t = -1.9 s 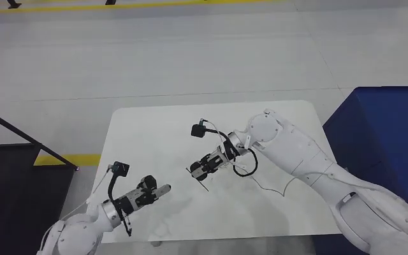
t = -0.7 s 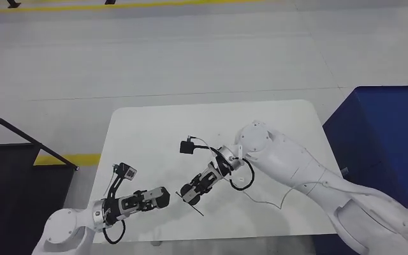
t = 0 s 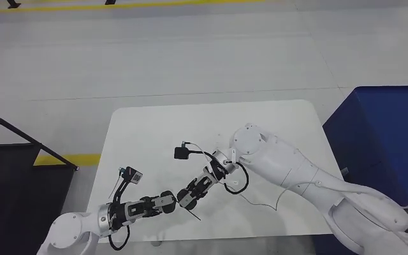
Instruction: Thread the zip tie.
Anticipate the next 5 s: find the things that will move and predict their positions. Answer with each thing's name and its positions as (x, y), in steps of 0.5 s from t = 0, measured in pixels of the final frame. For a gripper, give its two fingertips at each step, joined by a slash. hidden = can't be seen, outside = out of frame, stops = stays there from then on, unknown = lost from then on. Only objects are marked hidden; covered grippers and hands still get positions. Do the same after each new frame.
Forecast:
black zip tie: (186, 208) (149, 217) (108, 222) stops
robot's left gripper: (176, 199)/(174, 198) (176, 198)/(176, 198) (167, 191)/(166, 191) (138, 178)/(138, 168) (118, 184)/(129, 169) (85, 196)/(119, 182) (91, 195)/(128, 181) (71, 216)/(114, 199) (89, 209)/(116, 199) (95, 209)/(108, 205) (97, 211)/(108, 207)
robot's right gripper: (180, 207)/(180, 207) (178, 209)/(178, 209) (185, 188)/(185, 188) (186, 180)/(194, 174) stops

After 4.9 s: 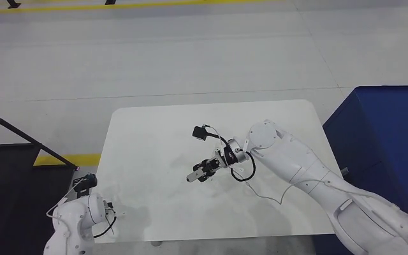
black zip tie: (108, 222) (108, 222) (109, 223) (108, 225) (107, 226) (110, 223) (125, 216) (140, 208) (149, 198) (156, 192) (159, 192)
robot's left gripper: (97, 211)/(108, 207) (100, 210)/(108, 207) (102, 208)/(103, 208) (99, 214)/(113, 208) (104, 211)/(107, 210) (102, 211)/(102, 210) (122, 203)/(122, 203) (135, 192)/(135, 192) (144, 185)/(144, 184) (149, 175)/(149, 175) (154, 177)/(154, 177)
robot's right gripper: (188, 180)/(196, 176) (188, 180)/(196, 176) (188, 180)/(196, 176) (188, 180)/(196, 176) (188, 180)/(196, 176) (188, 180)/(196, 176) (188, 180)/(196, 176) (195, 185)/(194, 181) (193, 180)/(186, 180) (172, 183)/(169, 186) (160, 187)/(160, 189)

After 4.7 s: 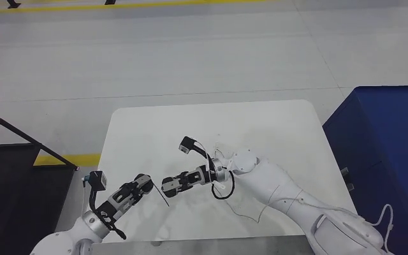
black zip tie: (159, 192) (160, 192) (160, 192) (160, 190) (160, 189) (159, 190) (160, 191) (159, 188) (182, 164) (195, 142) (198, 135)
robot's left gripper: (151, 175)/(151, 175) (151, 175)/(151, 174) (151, 175)/(151, 175) (149, 175)/(149, 174) (148, 175)/(148, 174) (147, 175)/(146, 175) (147, 176)/(147, 176) (145, 179)/(142, 173) (117, 169)/(107, 163) (96, 158)/(90, 162) (117, 152)/(135, 173)
robot's right gripper: (163, 188)/(163, 190) (158, 190)/(158, 191) (155, 193)/(156, 193) (155, 192)/(155, 192) (155, 191)/(155, 191) (155, 190)/(154, 190) (154, 191)/(154, 191) (155, 187)/(155, 187) (174, 166)/(174, 167) (189, 149)/(189, 149) (203, 123)/(203, 123)

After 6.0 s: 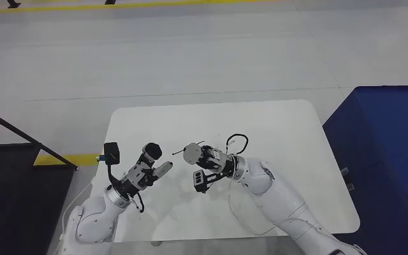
black zip tie: (189, 148) (186, 148) (183, 148) (180, 149) (175, 150) (170, 149) (171, 154) (173, 162) (182, 173) (186, 176) (188, 178)
robot's left gripper: (158, 145)/(172, 166) (170, 152)/(175, 160) (169, 151)/(174, 159) (171, 153)/(173, 155) (168, 152)/(168, 153) (161, 155)/(161, 155) (162, 159)/(162, 159) (162, 166)/(162, 166) (173, 176)/(173, 176) (178, 178)/(178, 178) (178, 178)/(178, 178)
robot's right gripper: (184, 148)/(184, 148) (183, 150)/(183, 150) (180, 148)/(180, 148) (175, 150)/(175, 150) (178, 141)/(178, 144) (216, 104)/(196, 148) (218, 105)/(201, 139) (204, 133)/(211, 142) (187, 163)/(193, 169) (176, 176)/(182, 177) (177, 177)/(180, 177)

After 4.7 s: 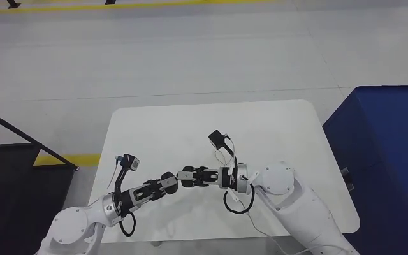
black zip tie: (188, 177) (188, 178) (192, 167) (201, 159) (201, 159) (218, 152) (265, 130) (286, 120) (285, 120) (262, 152) (233, 192)
robot's left gripper: (178, 178)/(178, 178) (179, 178)/(179, 178) (172, 174)/(168, 170) (167, 176)/(154, 168) (167, 176)/(154, 168) (167, 176)/(154, 168) (167, 176)/(154, 168) (178, 172)/(165, 166) (204, 144)/(207, 140) stops
robot's right gripper: (177, 175)/(181, 176) (178, 178)/(178, 178) (185, 166)/(185, 166) (195, 158)/(195, 158) (195, 158)/(195, 158) (194, 158)/(194, 158) (262, 125)/(262, 125) (274, 118)/(274, 118) (291, 111)/(291, 112) (218, 159)/(218, 159) (208, 177)/(208, 177)

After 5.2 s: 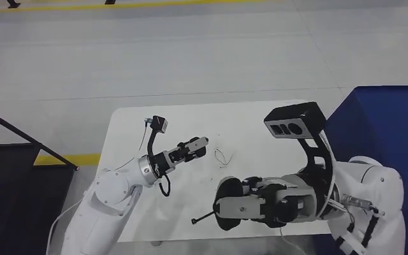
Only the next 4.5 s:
black zip tie: (222, 208) (213, 199) (204, 189) (197, 201) (202, 216) (213, 200) hidden (288, 98) (319, 97) (319, 97)
robot's left gripper: (204, 144)/(207, 140) (204, 144)/(207, 140) (204, 144)/(207, 140) (204, 144)/(207, 140) (204, 144)/(207, 140) (204, 144)/(207, 140) (204, 144)/(207, 140) (204, 144)/(207, 140) (204, 144)/(207, 140) (232, 135)/(264, 135)
robot's right gripper: (215, 209)/(214, 208) (181, 189)/(181, 189) (182, 210)/(181, 210) (191, 193)/(190, 192) (199, 239)/(198, 238) (197, 219)/(196, 220) outside (281, 94)/(280, 95) (313, 93)/(313, 93) (313, 93)/(313, 93)

